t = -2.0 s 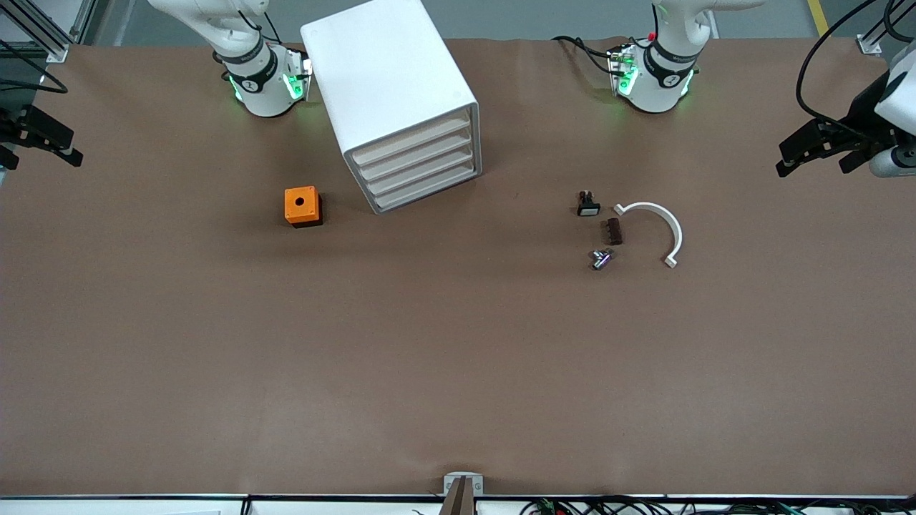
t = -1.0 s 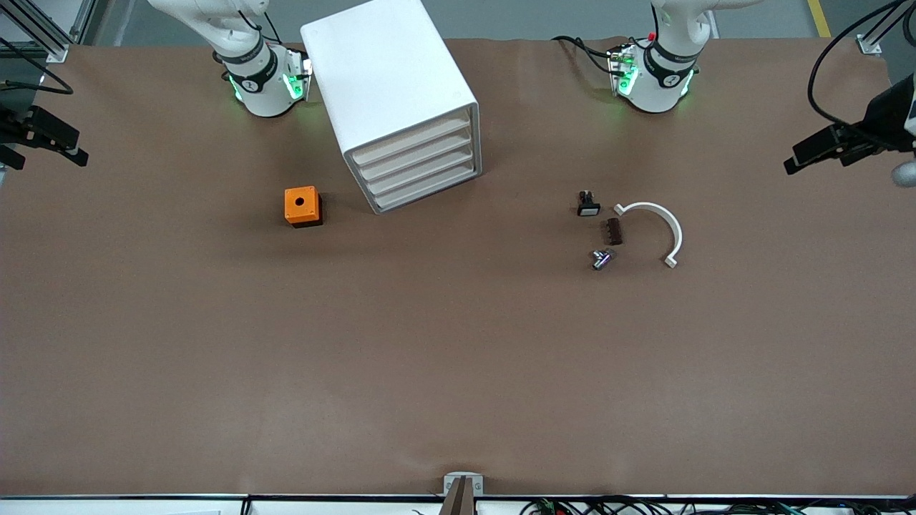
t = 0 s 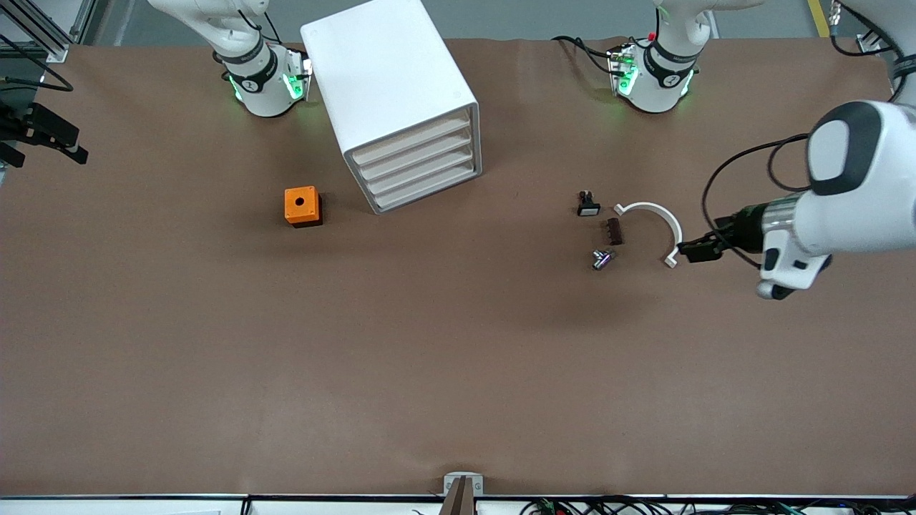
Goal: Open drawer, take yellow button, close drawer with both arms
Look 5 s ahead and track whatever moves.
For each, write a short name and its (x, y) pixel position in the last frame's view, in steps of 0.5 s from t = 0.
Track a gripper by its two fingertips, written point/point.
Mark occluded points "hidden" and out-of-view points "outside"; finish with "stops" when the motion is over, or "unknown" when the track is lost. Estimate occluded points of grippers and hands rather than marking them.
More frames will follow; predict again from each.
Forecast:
white top drawer: (391, 92) (391, 92) (391, 92) (391, 92) (391, 92) (391, 92) (391, 92) (391, 92) (391, 92) (394, 98) (407, 127)
robot's left gripper: (681, 248)/(716, 225) (611, 224)/(641, 190) (557, 187)/(578, 148) (519, 177)/(527, 145) (490, 157)/(492, 134) (478, 161)/(478, 144) (463, 158)/(462, 140) (450, 146)/(450, 128) (443, 129)/(442, 117) (444, 129)/(444, 124) (454, 155)/(453, 151)
robot's right gripper: (25, 162)/(84, 159) (25, 162)/(84, 159) (25, 164)/(84, 160) (49, 190)/(104, 185) (64, 217)/(114, 214) (63, 217)/(113, 214) (68, 215)/(117, 216) (101, 211)/(149, 219) (119, 207)/(166, 219) (161, 199)/(209, 215) (200, 198)/(246, 217)

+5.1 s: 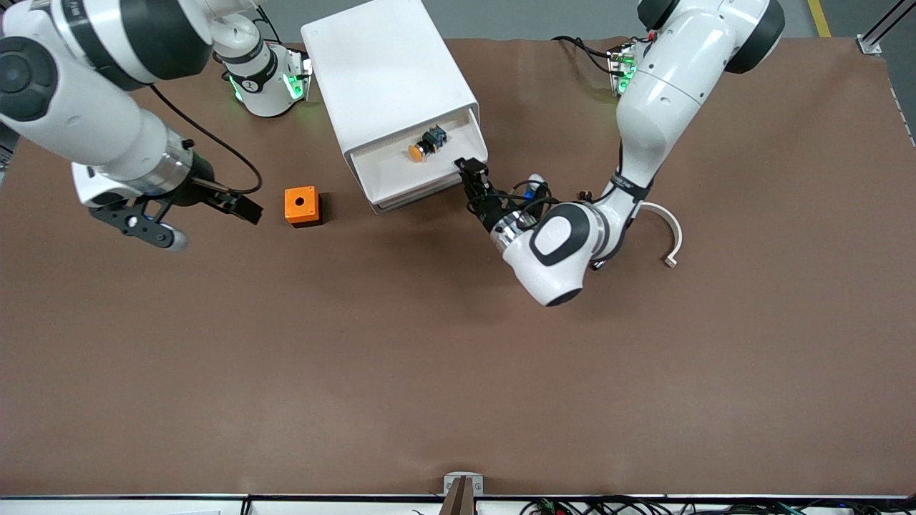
white top drawer: (409, 132) (421, 156) (429, 173) stops
yellow push button with dark body: (428, 143) (440, 168) (449, 185) (449, 185) (449, 185) (449, 185) (449, 185) (449, 185) (431, 191) (357, 220) (250, 250)
robot's left gripper: (456, 161)/(456, 157) (469, 189)/(468, 184) (480, 206)/(480, 200) (481, 215)/(480, 200) (487, 227)/(493, 195) (488, 211)/(510, 174) (512, 236)/(540, 199) (528, 273)/(558, 239) (526, 299)/(560, 271) (515, 302)/(552, 278) (499, 295)/(538, 274)
robot's right gripper: (209, 198)/(254, 217) (267, 192)/(311, 214) (324, 178)/(366, 202) (384, 173)/(423, 197) (415, 173)/(452, 196) (426, 176)/(462, 199) (431, 175)/(467, 197) (440, 184)/(458, 194) (433, 191)/(448, 200) (361, 211)/(379, 220) (245, 248)/(266, 253)

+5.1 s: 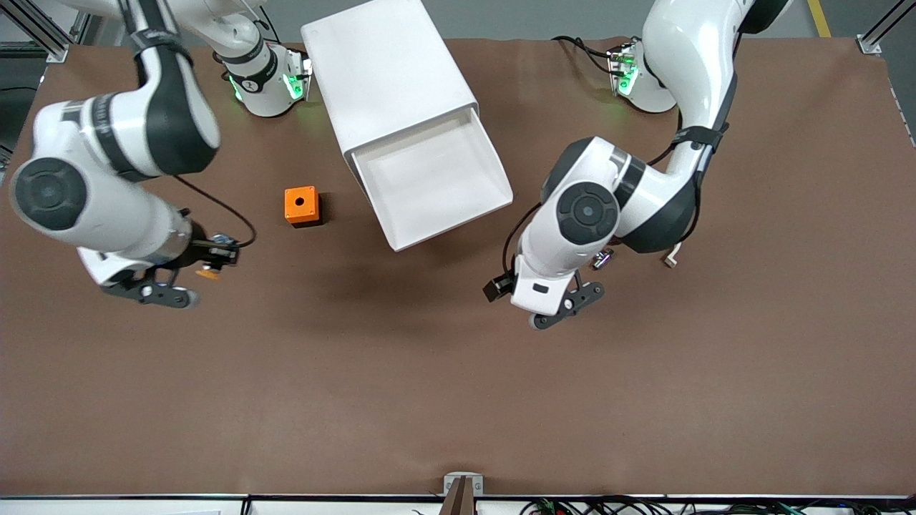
white top drawer: (429, 173) (429, 173) (427, 168) (422, 158) (412, 138) (402, 115) (394, 98) stops
yellow push button with dark body: (215, 259) (151, 282) (137, 284) (133, 289) (148, 301) (154, 310) stops
robot's left gripper: (497, 293)/(536, 272) (467, 266)/(506, 246) (446, 241)/(485, 224) (429, 222)/(469, 207) (417, 205)/(457, 192) (404, 185)/(444, 174) (394, 169)/(433, 158) (390, 163)/(428, 151) (393, 162)/(430, 150) (393, 164)/(431, 152) (427, 217)/(464, 197)
robot's right gripper: (214, 256)/(235, 260) (148, 280)/(168, 280) (128, 283)/(146, 283) (130, 288)/(147, 288) (143, 305)/(159, 304) (149, 313)/(164, 312) (137, 315)/(172, 313) (119, 306)/(158, 302) (93, 269)/(140, 270) (52, 223)/(104, 224) (55, 212)/(109, 216)

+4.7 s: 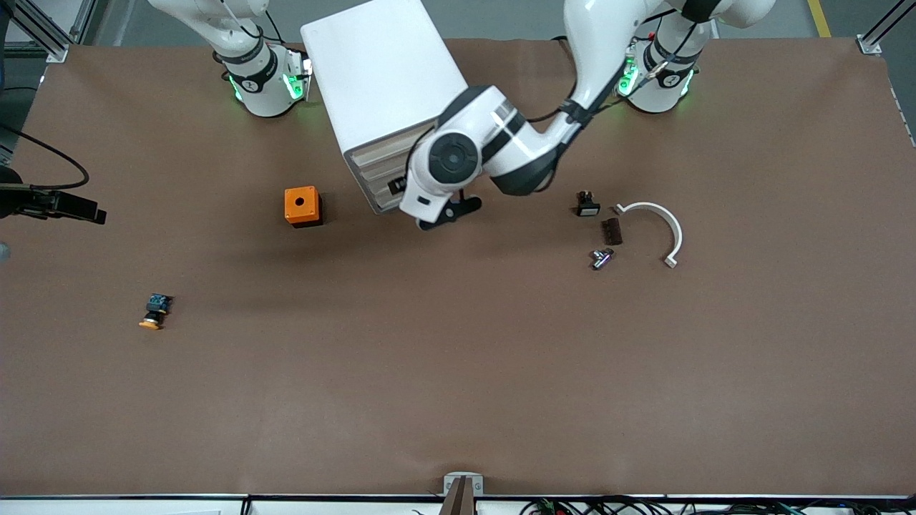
robot's left gripper: (402, 183)/(440, 169) (460, 245)/(496, 221) (556, 280)/(587, 247) (631, 302)/(659, 267) (712, 264)/(756, 248) (744, 231)/(792, 223) (740, 212)/(789, 207) (774, 200)/(828, 195) (786, 175)/(843, 171) stops
robot's right gripper: (50, 214)/(102, 218) (55, 213)/(111, 216) (48, 203)/(106, 205) (40, 195)/(99, 197) (30, 174)/(90, 176) (39, 160)/(97, 162) (39, 166)/(97, 169) (34, 164)/(92, 168) (43, 159)/(100, 160) (39, 164)/(98, 163) (35, 166)/(94, 165)

